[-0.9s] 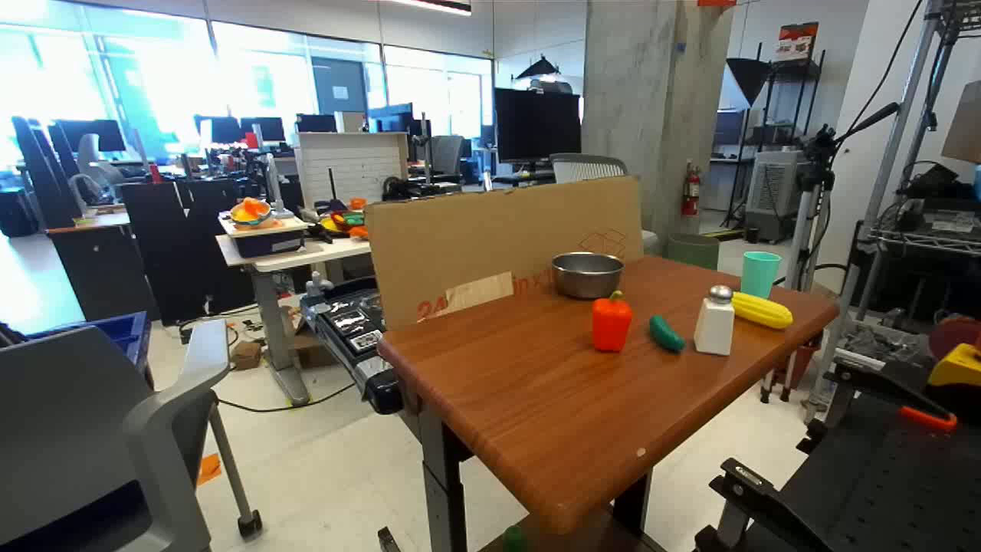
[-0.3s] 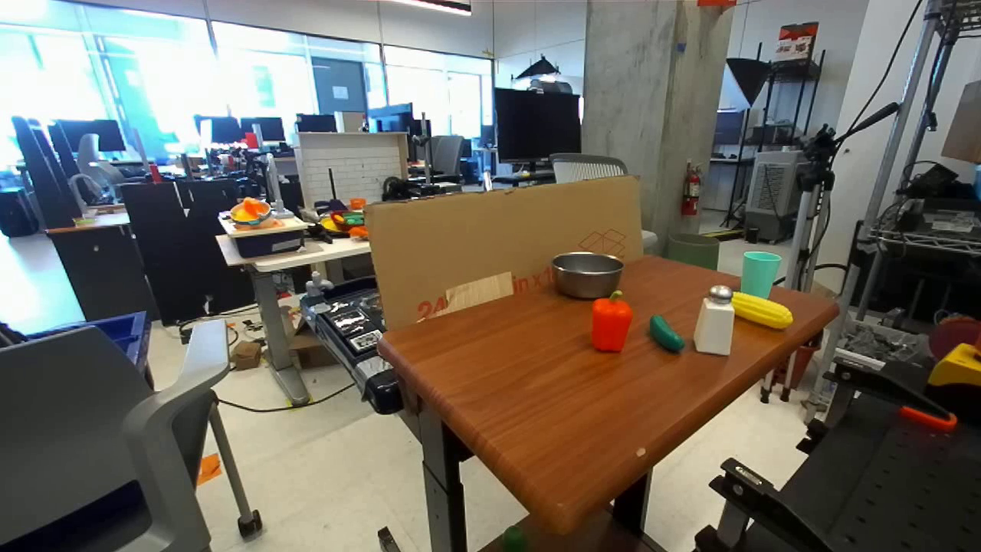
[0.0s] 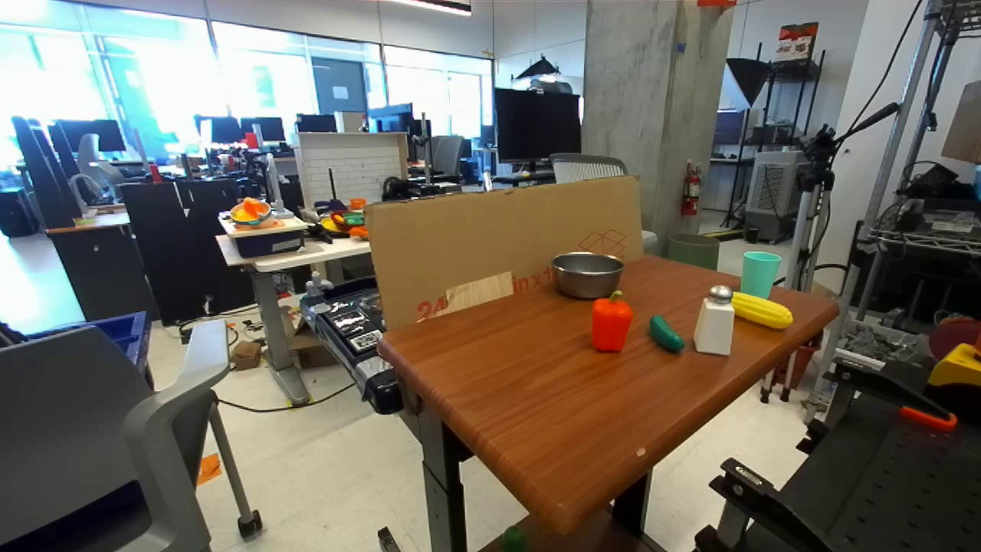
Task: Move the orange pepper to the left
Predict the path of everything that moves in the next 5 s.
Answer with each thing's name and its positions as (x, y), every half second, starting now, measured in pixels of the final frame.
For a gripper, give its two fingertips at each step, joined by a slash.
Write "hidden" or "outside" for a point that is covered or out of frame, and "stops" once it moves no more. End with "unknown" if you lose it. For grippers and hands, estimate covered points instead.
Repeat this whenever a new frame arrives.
orange bell pepper: (612, 324) (612, 324) (612, 324) (612, 324) (611, 324) (601, 324) (566, 311) (583, 350) (599, 385) (608, 406) (606, 405)
gripper: outside (792, 156)/(731, 185) (726, 254)/(656, 273) (675, 283)/(605, 301) (656, 306)/(588, 324) (622, 330)/(583, 343) (586, 320)/(551, 333) (586, 348)/(548, 365) (633, 412)/(597, 435) (639, 404)/(585, 440) (724, 245)/(643, 286)

